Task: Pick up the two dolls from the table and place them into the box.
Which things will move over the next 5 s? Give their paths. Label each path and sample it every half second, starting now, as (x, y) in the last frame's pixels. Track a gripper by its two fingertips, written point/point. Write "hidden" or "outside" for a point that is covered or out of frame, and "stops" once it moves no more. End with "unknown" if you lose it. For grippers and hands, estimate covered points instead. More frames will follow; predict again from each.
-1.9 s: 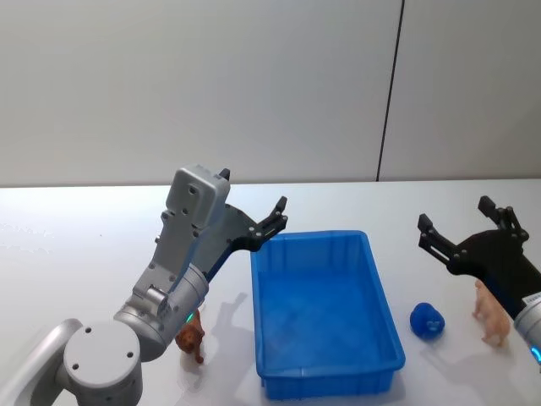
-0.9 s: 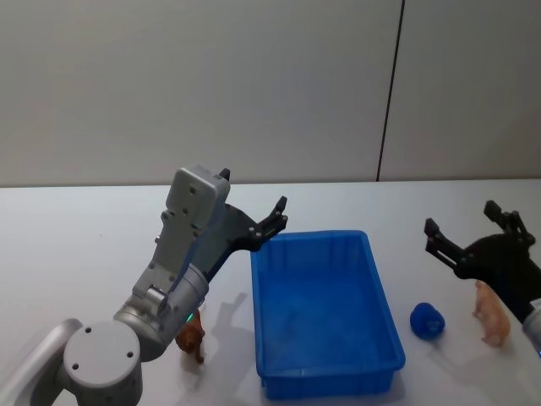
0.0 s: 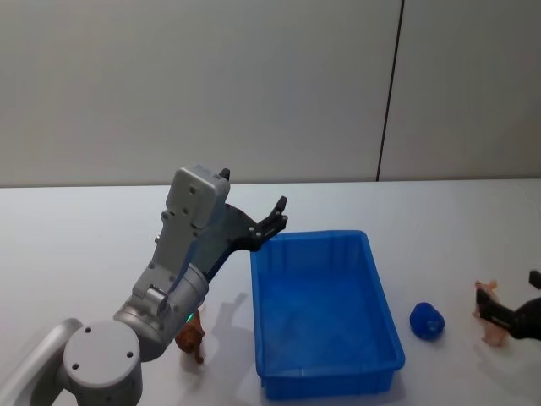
pink toy pig: (491, 313) (491, 313) (487, 305) (483, 298) (474, 276) (438, 246) (375, 245) (347, 277) (328, 316) (313, 347) (313, 347)
robot's right gripper: (480, 296)/(530, 278) (477, 324)/(524, 307) (466, 336)/(505, 322) (474, 331)/(492, 325) (468, 301)/(484, 295) (434, 274)/(450, 265) (376, 275)/(390, 262) (322, 298)/(345, 270) (336, 297)/(370, 263) (386, 307)/(423, 278) (403, 324)/(440, 296)

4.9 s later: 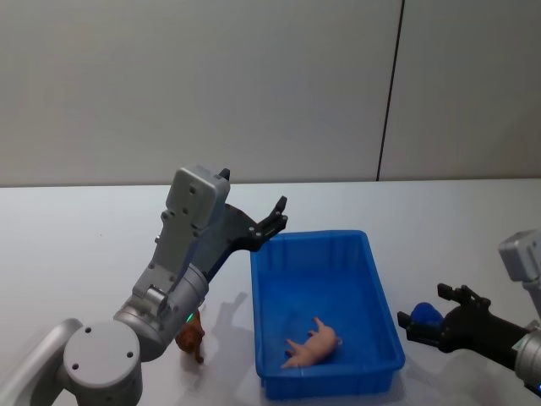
small blue toy figure: (427, 321) (427, 321) (426, 321) (407, 300) (388, 279) (349, 332) (346, 355) stops
robot's left gripper: (227, 171)/(281, 198) (227, 171)/(281, 198) (227, 171)/(281, 198) (227, 171)/(281, 198) (227, 171)/(281, 198) (227, 171)/(281, 198) (227, 171)/(281, 198) (227, 171)/(281, 198) (213, 177)/(267, 204) (170, 216)/(225, 240) (149, 264)/(204, 286)
robot's right gripper: (402, 321)/(439, 293) (403, 331)/(439, 305) (413, 330)/(433, 317) (417, 314)/(429, 306) (391, 279)/(399, 272) (345, 284)/(362, 266) (345, 287)/(378, 255) (389, 284)/(425, 253) (411, 284)/(448, 254) (417, 284)/(455, 255) (419, 284)/(456, 255)

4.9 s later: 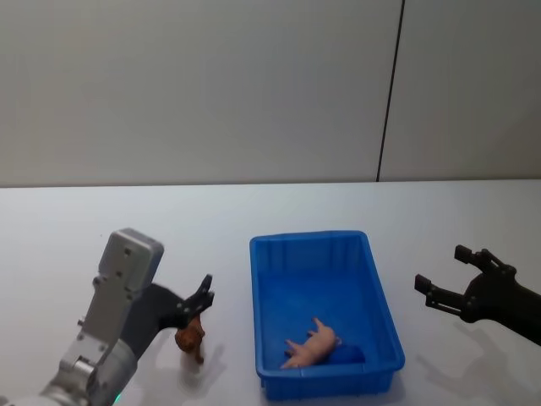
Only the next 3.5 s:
pink toy pig: (313, 347) (313, 347) (313, 347) (313, 347) (313, 347) (313, 347) (313, 347) (324, 347)
brown toy lion: (191, 332) (191, 332) (191, 332) (192, 329) (196, 311) (205, 286) (239, 231) (275, 302)
robot's left gripper: (151, 255)/(206, 278) (154, 289)/(206, 311) (163, 309)/(213, 331) (179, 316)/(214, 332) (190, 314)/(210, 324) (193, 269)/(213, 280) (231, 220)/(252, 232) (271, 213)/(302, 234)

